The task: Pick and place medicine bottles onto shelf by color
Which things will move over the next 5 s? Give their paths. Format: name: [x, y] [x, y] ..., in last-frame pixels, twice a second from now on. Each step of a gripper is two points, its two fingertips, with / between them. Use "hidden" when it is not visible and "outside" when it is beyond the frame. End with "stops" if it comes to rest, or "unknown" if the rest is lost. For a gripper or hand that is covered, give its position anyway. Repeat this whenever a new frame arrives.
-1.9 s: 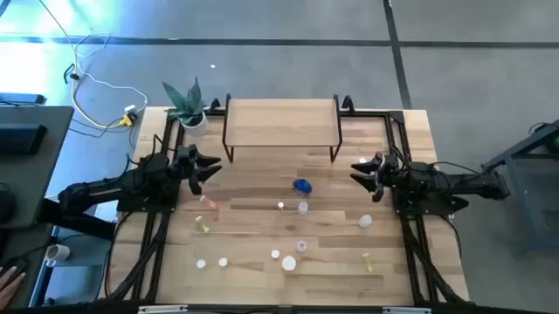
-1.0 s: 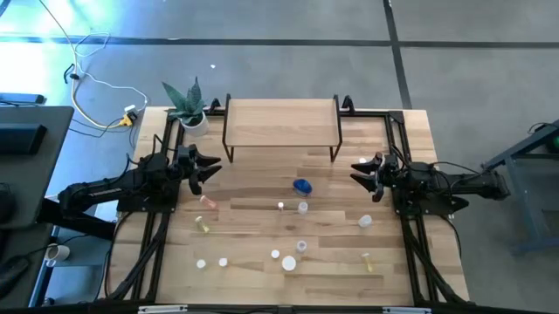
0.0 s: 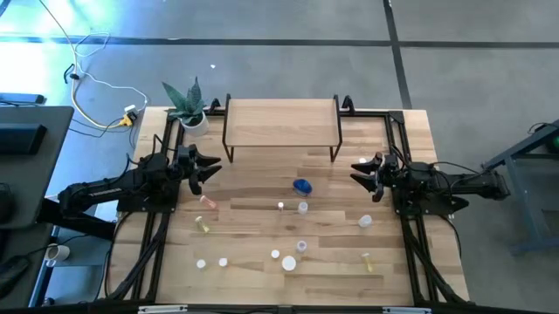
robot's left gripper: [221, 161]/[222, 167] [221, 160]/[222, 166] [221, 160]/[222, 165] [221, 160]/[222, 165] [221, 162]/[219, 168] [223, 153]/[221, 164] [247, 156]/[247, 169] [268, 180]/[267, 193] [279, 191]/[276, 203] [282, 195]/[280, 207] [283, 199]/[281, 211]

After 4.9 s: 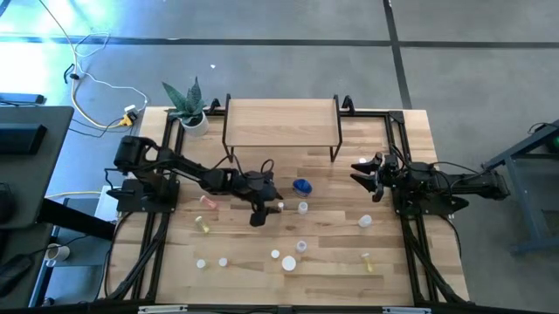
small white-capped vial: [280, 207] [280, 207] [280, 207] [280, 206] [281, 204] [286, 188] [293, 163] [288, 117] [271, 101] [267, 101] [268, 107]
robot's left gripper: [283, 200]/[281, 212] [284, 199]/[282, 211] [284, 201]/[283, 211] [284, 202]/[283, 209] [284, 202]/[284, 206] [291, 191]/[291, 195] [297, 156]/[298, 161] [291, 108]/[292, 112] [270, 92]/[272, 96] [269, 95]/[271, 99] [269, 102]/[271, 105]

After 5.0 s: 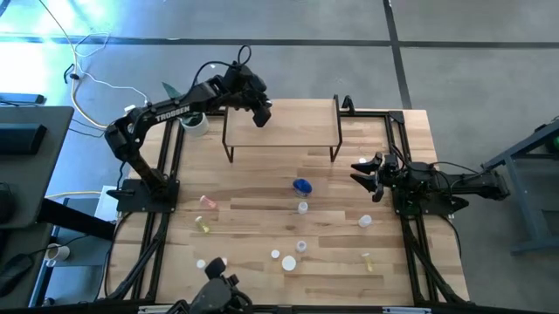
robot's left gripper: [269, 102]/[271, 105] [268, 102]/[270, 106] [266, 100]/[270, 106] [266, 99]/[271, 107] [267, 96]/[272, 103] [261, 92]/[266, 99] [260, 117]/[264, 125] [261, 161]/[266, 169] [260, 179]/[264, 186] [242, 154]/[245, 163] [228, 151]/[231, 161]
robot's right gripper: [350, 174]/[350, 166] [350, 174]/[350, 166] [350, 174]/[350, 166] [350, 174]/[350, 166] [350, 174]/[350, 166] [350, 174]/[350, 166] [352, 171]/[352, 164] [363, 157]/[361, 151] [354, 163]/[353, 155] [332, 164]/[332, 154] [312, 157]/[315, 147]

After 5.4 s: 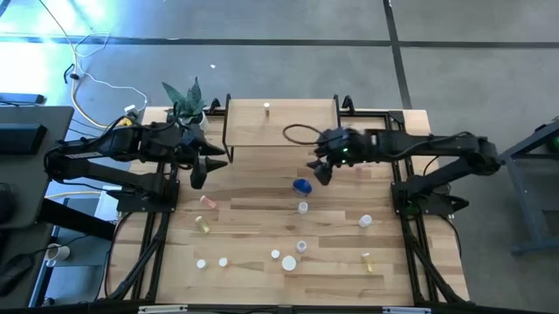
jar with blue lid: [302, 188] [302, 188] [302, 188] [302, 188] [299, 180] [295, 169] [309, 132] [320, 103] [323, 105] stops
robot's left gripper: [226, 154]/[228, 164] [225, 157]/[227, 167] [225, 156]/[227, 166] [225, 156]/[227, 166] [225, 156]/[227, 166] [225, 156]/[227, 166] [225, 155]/[227, 165] [224, 152]/[227, 162] [222, 141]/[227, 149] stops
robot's right gripper: [306, 164]/[313, 152] [300, 184]/[308, 174] [298, 189]/[306, 178] [299, 188]/[306, 179] [299, 187]/[304, 181] [294, 171]/[297, 163] [300, 131]/[302, 122] [322, 102]/[325, 94] [322, 108]/[324, 101] stops

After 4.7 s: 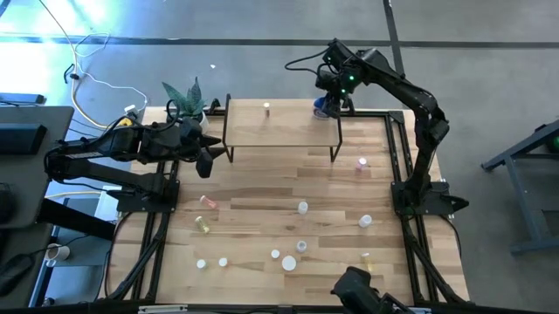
robot's left gripper: [222, 141]/[227, 149] [221, 141]/[228, 149] [219, 146]/[226, 154] [218, 150]/[224, 157] [214, 163]/[221, 171] [214, 182]/[219, 191] [211, 221]/[214, 233] [198, 244]/[201, 258] [196, 252]/[198, 266] [200, 256]/[202, 270] [203, 256]/[207, 269]
robot's right gripper: [321, 109]/[324, 100] [321, 109]/[324, 99] [323, 106]/[327, 96] [321, 106]/[325, 95] [320, 97]/[325, 86] [318, 93]/[324, 81] [312, 101]/[318, 89] [307, 110]/[313, 98] stops

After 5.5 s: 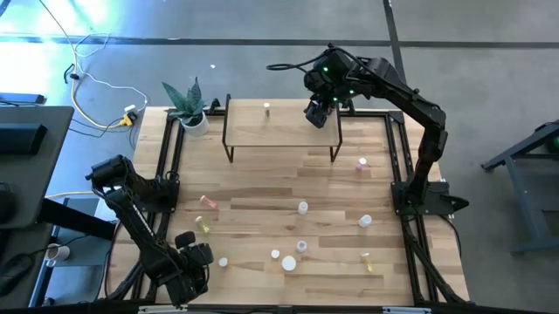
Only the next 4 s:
small white-capped bottle: hidden hidden hidden [228, 216] [238, 167] hidden hidden hidden hidden
robot's left gripper: [203, 259]/[205, 267] [203, 260]/[204, 267] [211, 249]/[213, 256] [230, 212]/[231, 219] [238, 162]/[240, 168] [228, 112]/[232, 118] [225, 86]/[229, 91] [239, 100]/[243, 104] [237, 107]/[241, 111]
robot's right gripper: [304, 112]/[310, 101] [304, 112]/[310, 101] [304, 112]/[310, 101] [303, 117]/[307, 106] [304, 116]/[307, 104] [309, 99]/[314, 87] [317, 85]/[323, 74] stops

